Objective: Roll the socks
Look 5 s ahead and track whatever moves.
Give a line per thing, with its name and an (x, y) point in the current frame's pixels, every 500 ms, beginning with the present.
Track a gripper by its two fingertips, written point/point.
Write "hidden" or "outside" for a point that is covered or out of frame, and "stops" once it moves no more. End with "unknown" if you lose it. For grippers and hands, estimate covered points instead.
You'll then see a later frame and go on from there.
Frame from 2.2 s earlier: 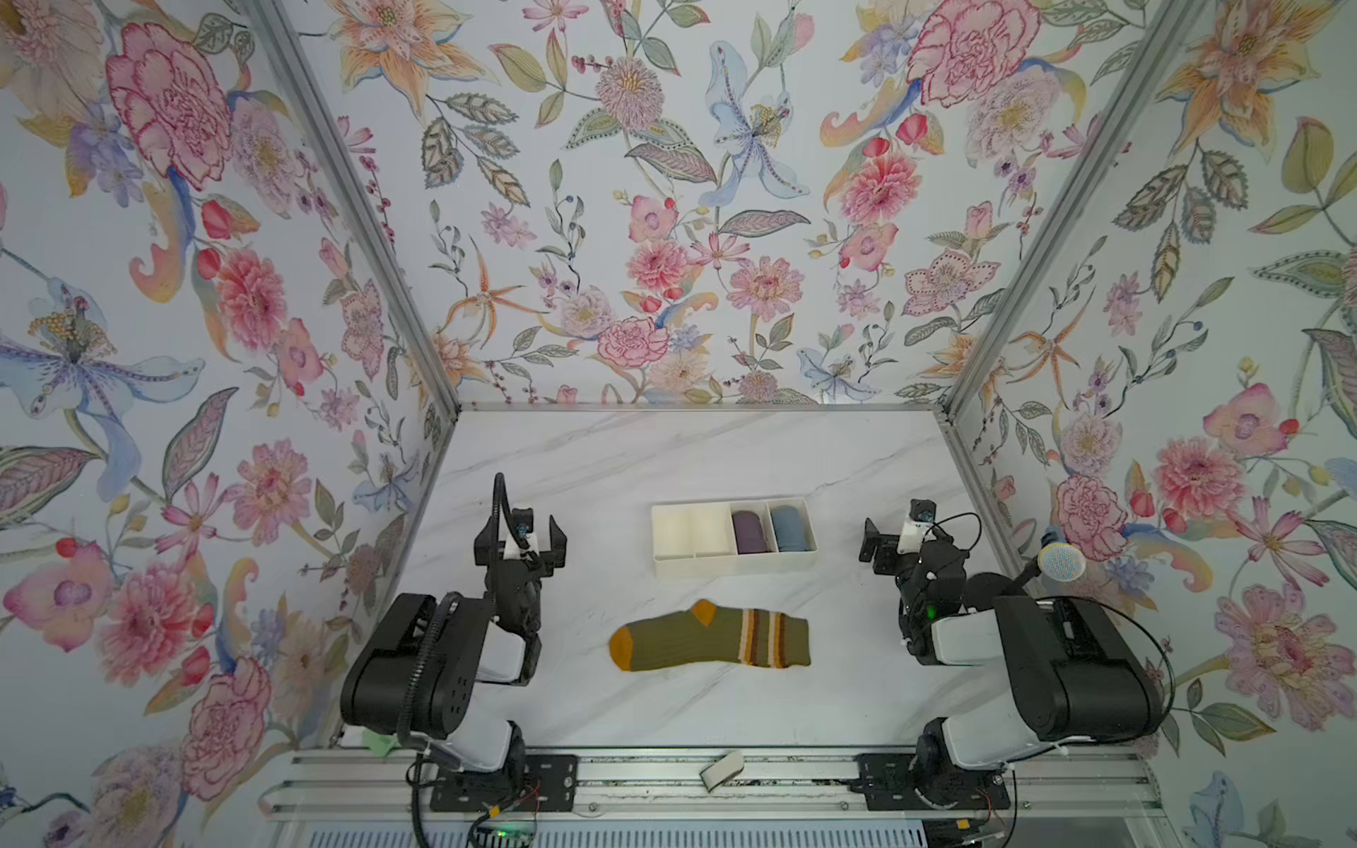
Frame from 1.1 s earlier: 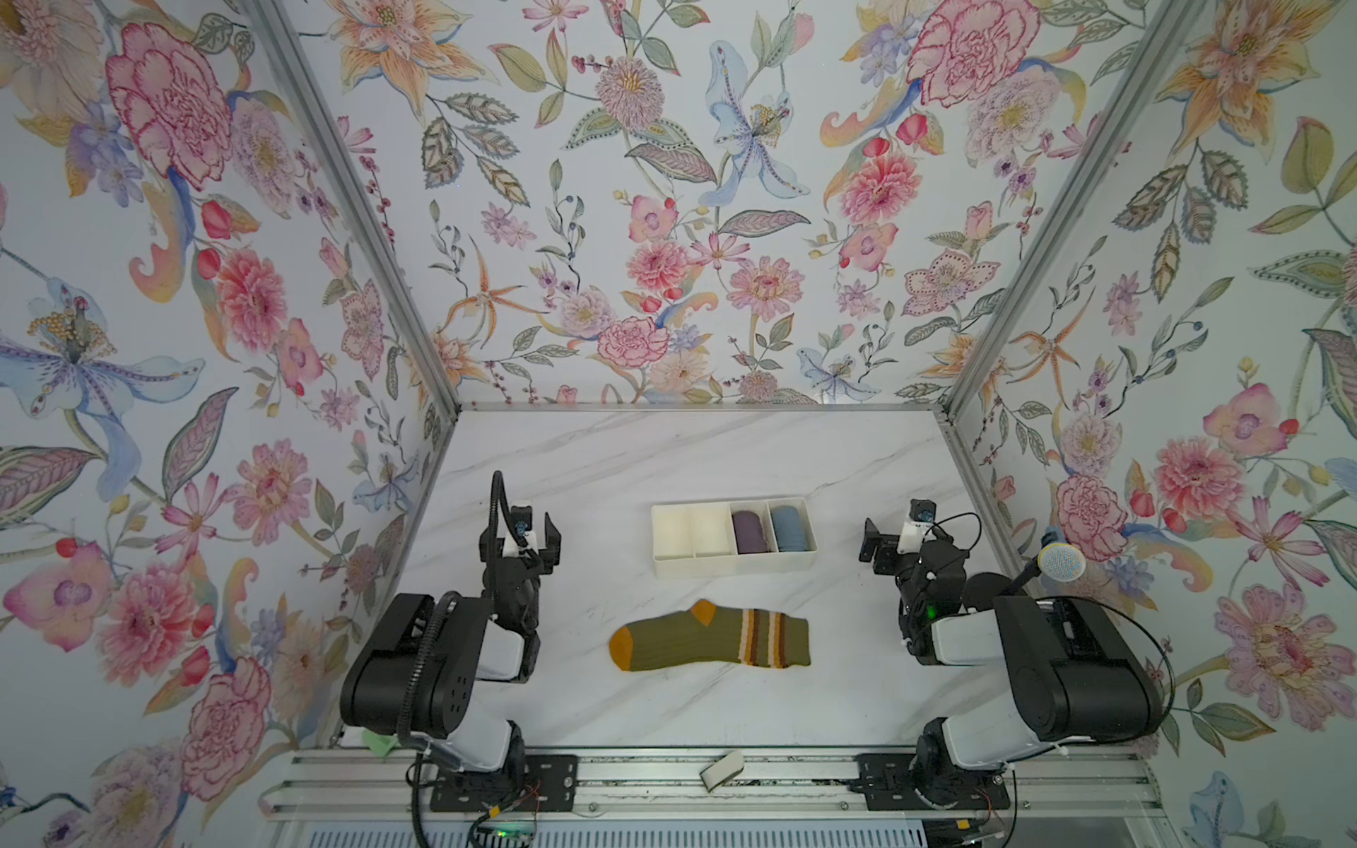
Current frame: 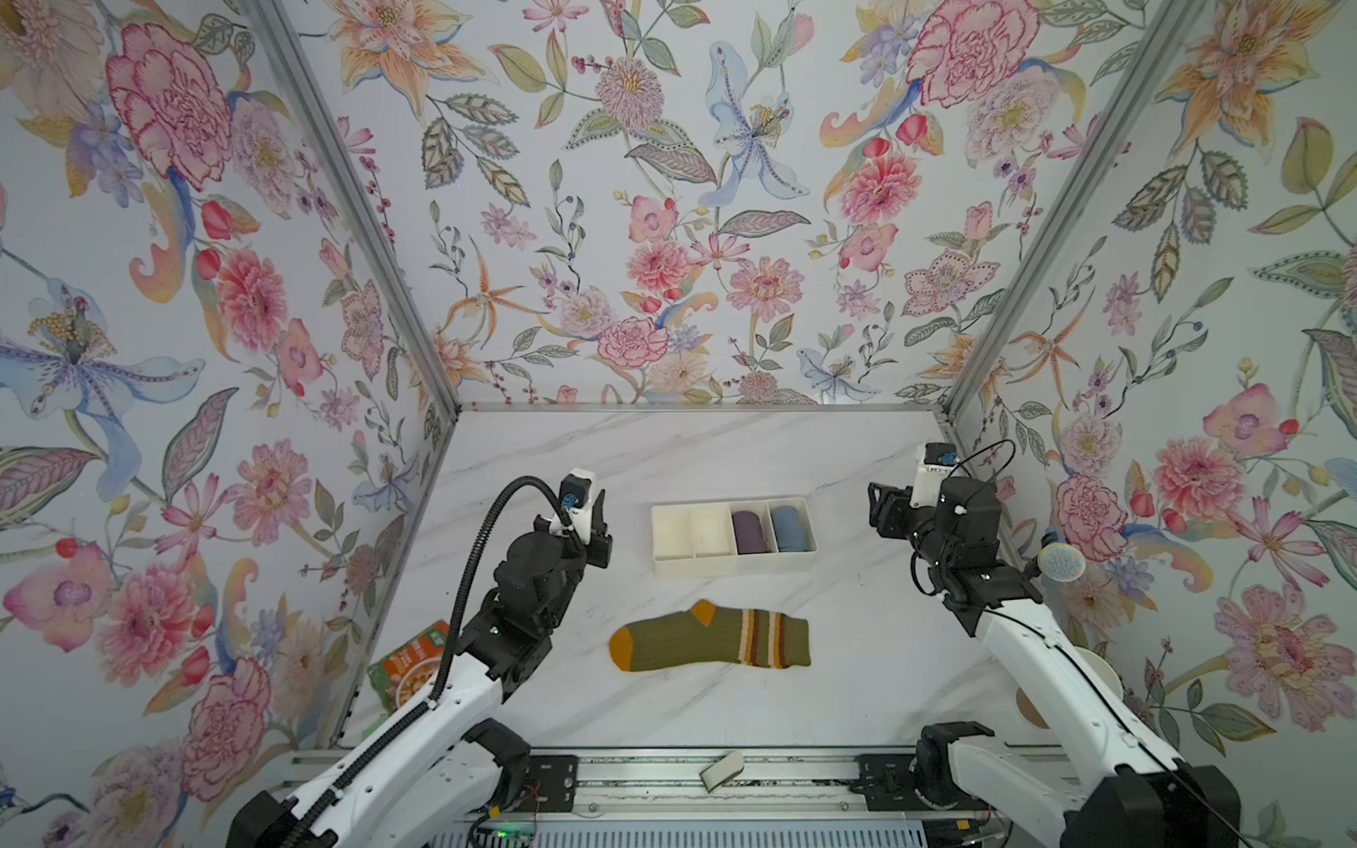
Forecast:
robot's left gripper: (592, 489)/(604, 492) (678, 547)/(680, 549) (714, 585)/(716, 587) (723, 593)/(724, 594) (724, 596)/(725, 597) (724, 597)/(725, 598) (724, 597)/(725, 598) (716, 581)/(717, 582) (701, 566)/(702, 567) stops
robot's right gripper: (871, 486)/(904, 490) (834, 612)/(851, 616) (812, 658)/(827, 661) (806, 657)/(820, 661) (804, 656)/(816, 659) (804, 657)/(815, 660) (805, 656)/(809, 657) (806, 656)/(806, 656) (805, 647)/(806, 647) (792, 633)/(792, 633) (773, 629)/(773, 629)

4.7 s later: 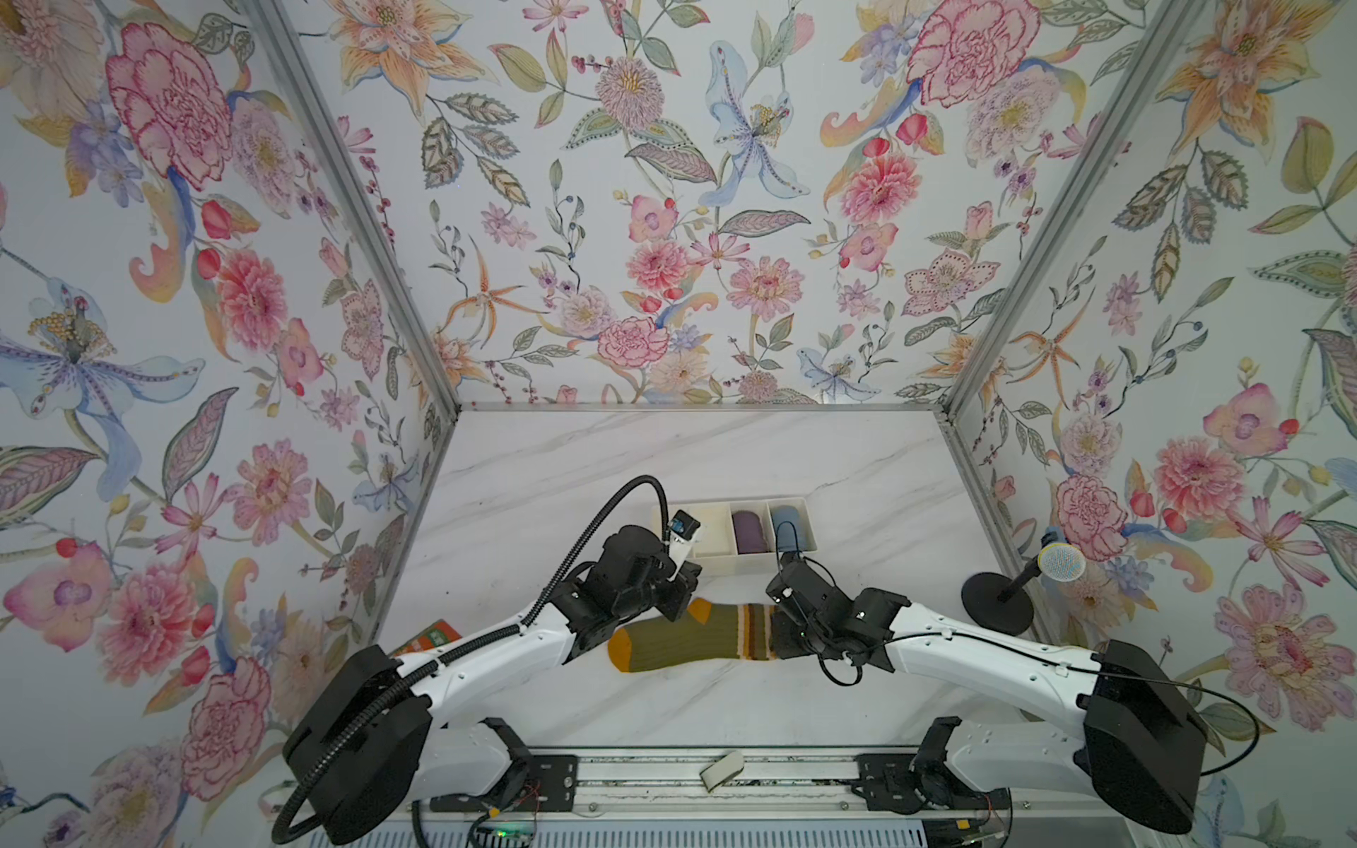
robot's left gripper: (698, 569)/(699, 570) (694, 570)/(695, 571) (694, 569)/(695, 570) (693, 570)/(694, 570) (693, 570)/(694, 570) (715, 592)/(715, 593) (755, 621)/(756, 622) (768, 607)/(769, 608) (766, 618)/(766, 619) (754, 620)/(755, 621) (737, 626)/(737, 627)
robot's right gripper: (783, 630)/(784, 630) (761, 630)/(761, 630) (743, 640)/(743, 640) (732, 649)/(732, 649) (718, 640)/(732, 635) (775, 624)/(782, 625) (788, 637)/(797, 639) (794, 621)/(804, 623) (788, 644)/(799, 646) (784, 647)/(795, 649) (777, 648)/(790, 651)

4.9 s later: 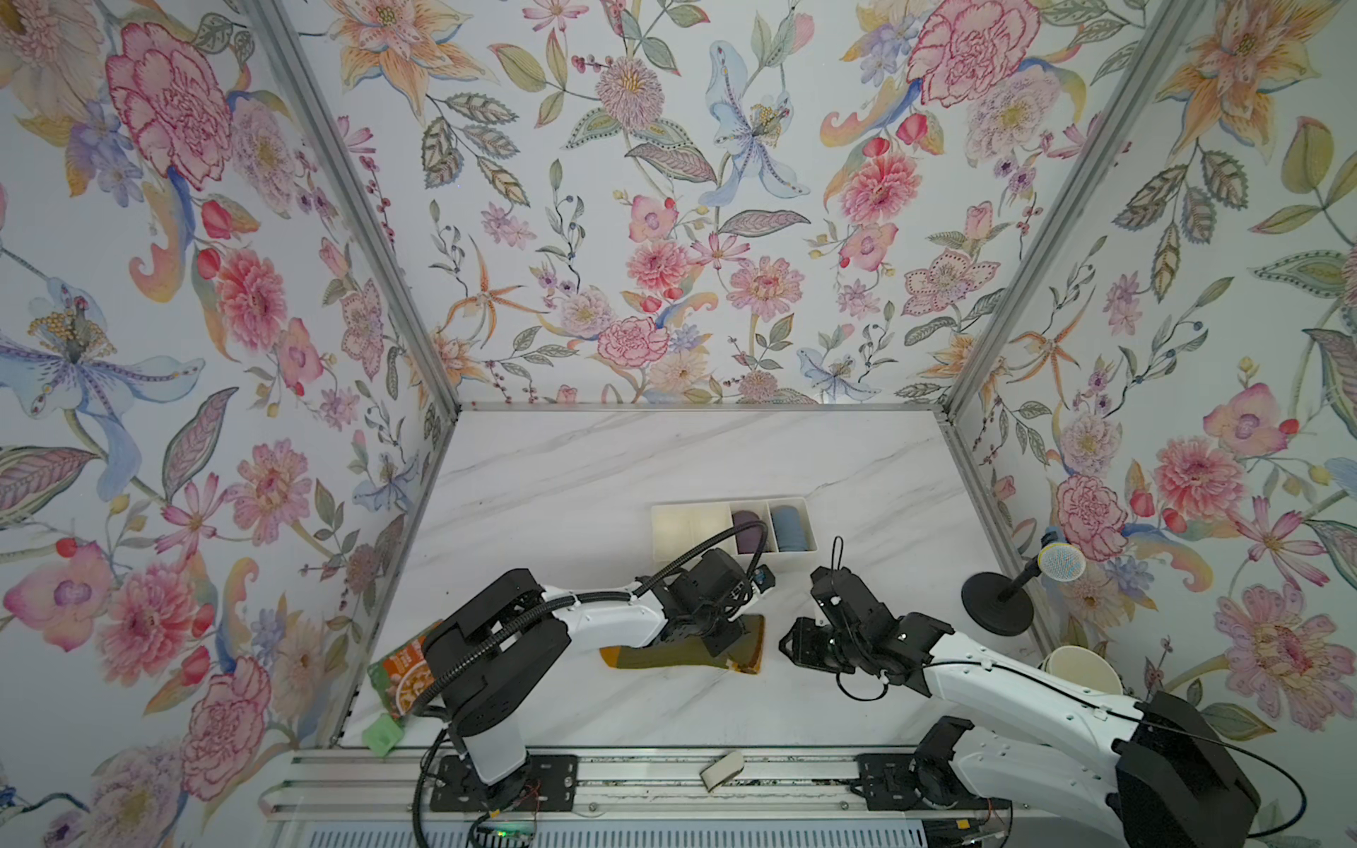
robot's left gripper: (740, 623)/(740, 624) (733, 628)/(734, 629) (732, 630)/(732, 631) (732, 630)/(732, 631) (731, 630)/(732, 632) (731, 630)/(732, 631) (723, 608)/(723, 608) (707, 618)/(708, 618) (699, 614)/(700, 614) (686, 620)/(687, 621) (684, 627)/(685, 628)
robot's right gripper: (780, 647)/(792, 649) (761, 654)/(774, 658) (757, 654)/(769, 658) (749, 654)/(762, 659) (745, 650)/(756, 654) (752, 651)/(754, 652) (765, 647)/(767, 648) (778, 636)/(781, 636) (780, 633)/(782, 632) (776, 627)/(779, 626) (761, 628)/(767, 626)

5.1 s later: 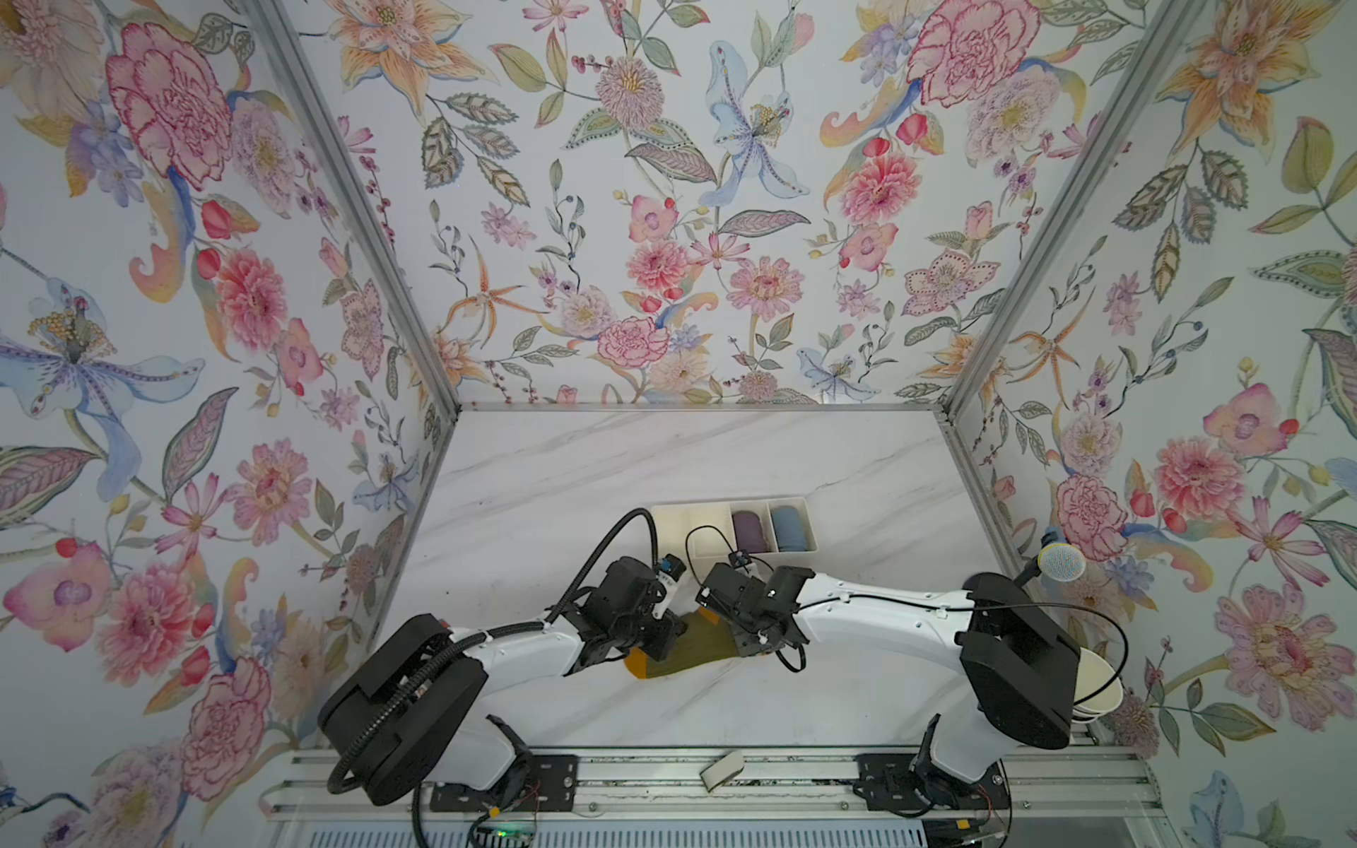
olive and orange striped sock: (695, 638) (687, 641) stops
robot's left gripper: (684, 627)/(685, 628) (684, 628)/(685, 629) (684, 629)/(685, 630) (683, 629)/(684, 630) (681, 627)/(682, 628) (681, 626)/(682, 627) (696, 611)/(697, 612) (708, 616)/(709, 617) stops
robot's right gripper: (757, 628)/(764, 626) (746, 630)/(754, 627) (732, 632)/(743, 626) (717, 635)/(727, 629) (705, 643)/(715, 637) (705, 640)/(714, 637) (704, 638)/(707, 638) (704, 638)/(708, 638) (708, 631)/(712, 631) (734, 623)/(744, 624) (726, 634)/(737, 635)

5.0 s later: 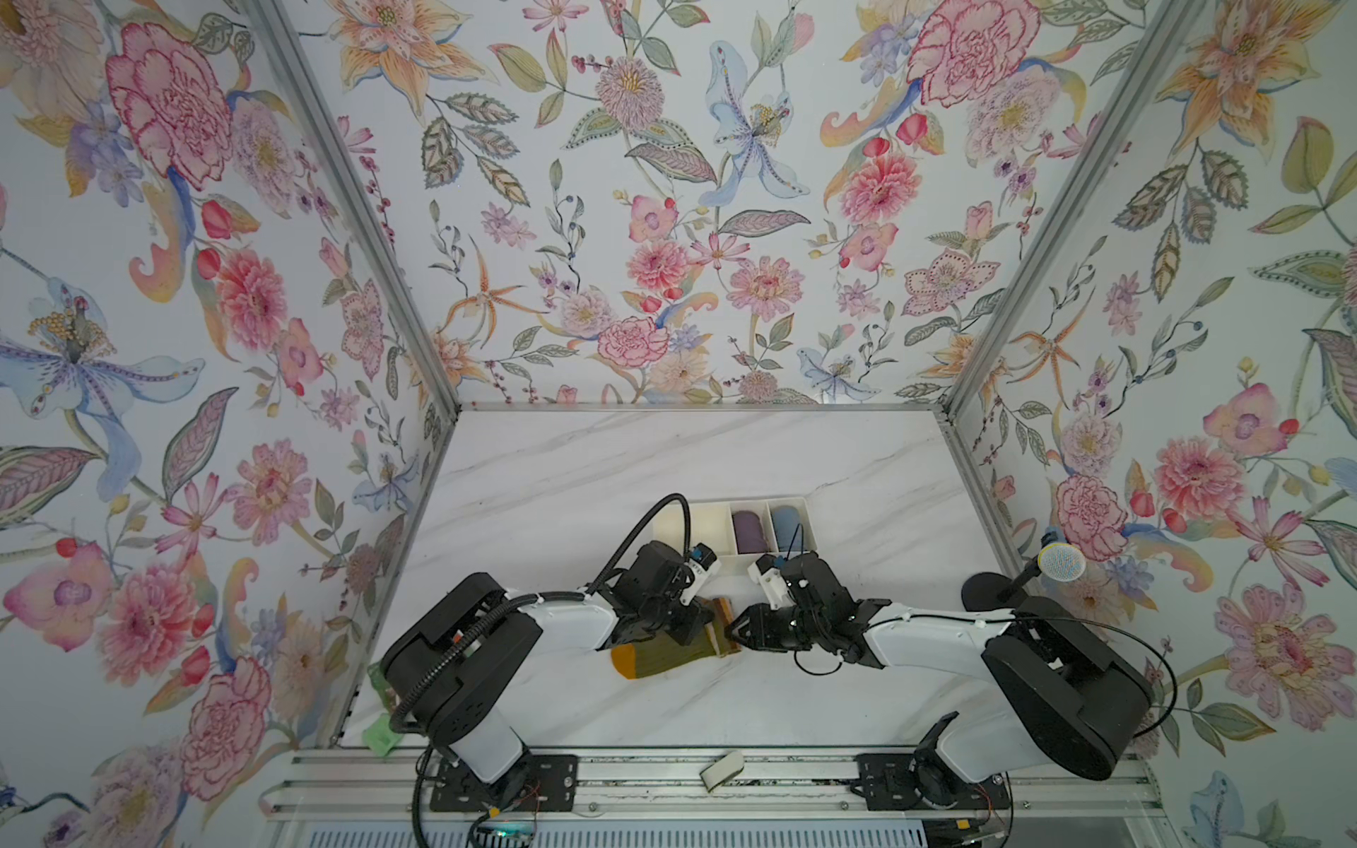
olive and orange striped sock: (676, 640) (676, 638) (676, 638) (676, 636) (683, 630) (695, 625) stops
robot's left gripper: (712, 617)/(713, 618) (712, 615)/(713, 616) (711, 614)/(712, 614) (709, 596)/(710, 597) (685, 626)/(686, 627) (690, 629)/(691, 629) (693, 629)/(694, 629) (697, 629)/(698, 630) (716, 605)/(717, 606) (726, 606)/(727, 607) (734, 606)/(735, 606)
robot's right gripper: (726, 634)/(737, 635) (722, 632)/(734, 634) (720, 631)/(729, 632) (722, 630)/(728, 630) (728, 626)/(733, 627) (741, 621)/(747, 621) (753, 617)/(760, 617) (748, 617)/(755, 617) stops

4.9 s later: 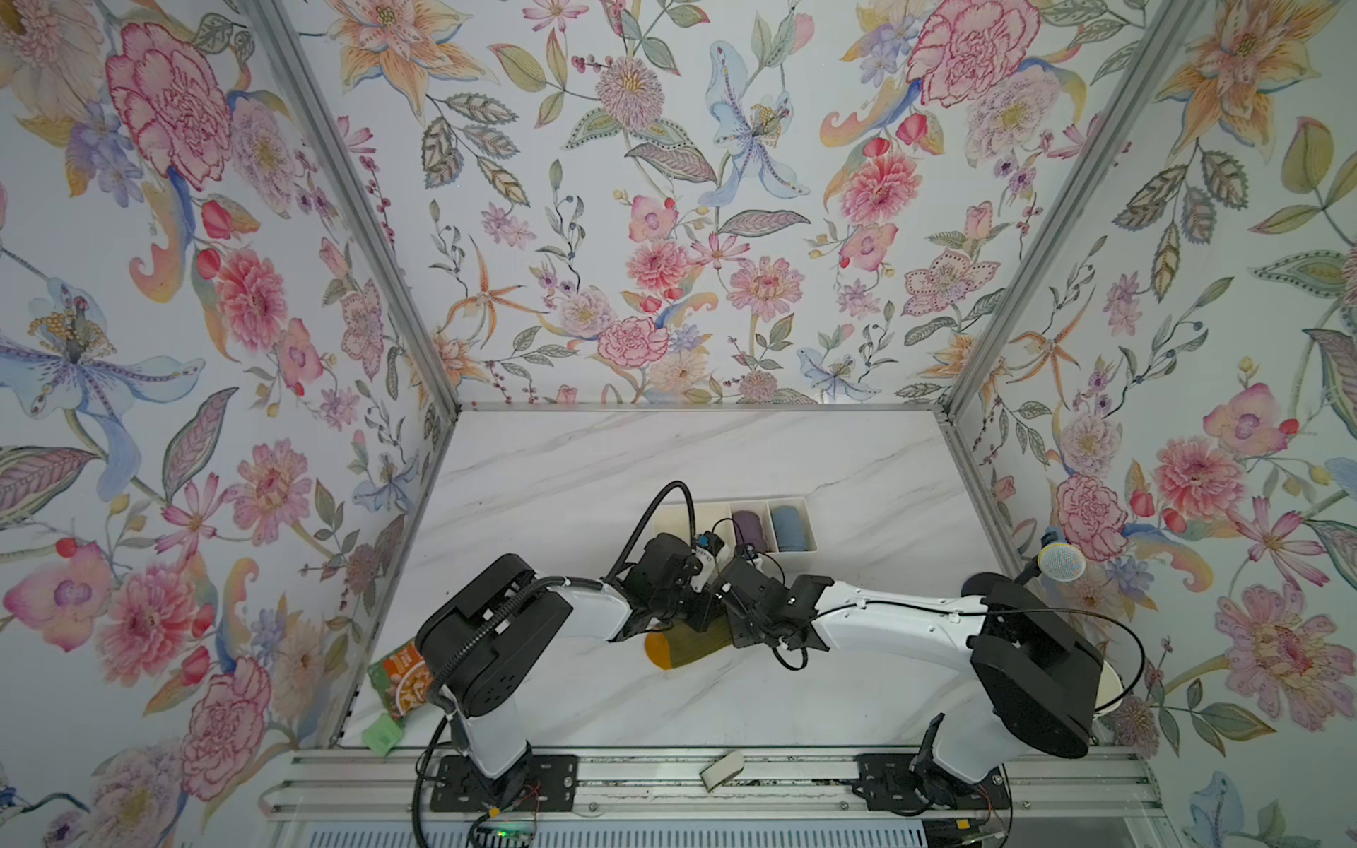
olive and orange striped sock: (702, 628) (702, 625) (704, 624) (706, 622) (704, 620) (698, 617) (689, 614) (682, 613) (677, 613) stops
robot's left gripper: (732, 606)/(733, 606) (735, 606)/(736, 606) (736, 605)/(737, 606) (737, 605)/(738, 606) (732, 608)/(733, 609) (727, 609)/(728, 610) (717, 609)/(718, 610) (707, 601)/(709, 603) (683, 600)/(684, 601) (667, 614)/(668, 615) (666, 614)/(667, 615)
robot's right gripper: (743, 619)/(751, 617) (738, 622)/(755, 618) (763, 600)/(785, 600) (766, 614)/(788, 613) (756, 610)/(776, 609) (743, 612)/(764, 610) (733, 612)/(754, 610) (729, 612)/(749, 608) (720, 606)/(740, 602) (711, 606)/(731, 601) (701, 604)/(720, 598)

